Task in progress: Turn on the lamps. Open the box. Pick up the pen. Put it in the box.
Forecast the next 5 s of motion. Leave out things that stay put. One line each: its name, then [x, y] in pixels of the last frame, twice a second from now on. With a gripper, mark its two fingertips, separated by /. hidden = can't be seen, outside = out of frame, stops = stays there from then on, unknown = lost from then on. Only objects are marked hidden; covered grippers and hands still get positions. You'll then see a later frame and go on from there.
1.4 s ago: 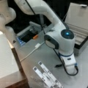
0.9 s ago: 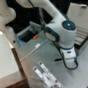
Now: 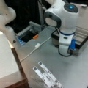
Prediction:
black pen: [63, 47] [65, 40] [68, 36] [70, 32] [71, 30] [71, 30] [71, 32] [71, 33] stops
gripper: [64, 49]/[64, 48] [65, 41]/[66, 40] [67, 36]/[68, 35] [68, 32]/[69, 31] [70, 30]/[70, 29] [70, 30]/[71, 30] [69, 32]/[70, 31] [68, 34]/[71, 31] [67, 35]/[72, 29] [66, 34]/[72, 28] [64, 37]/[70, 31]

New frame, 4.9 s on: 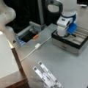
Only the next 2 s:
gripper: [65, 36]/[71, 30] [63, 40]/[69, 33] [60, 44]/[67, 37] [58, 47]/[65, 40] [55, 49]/[63, 42]

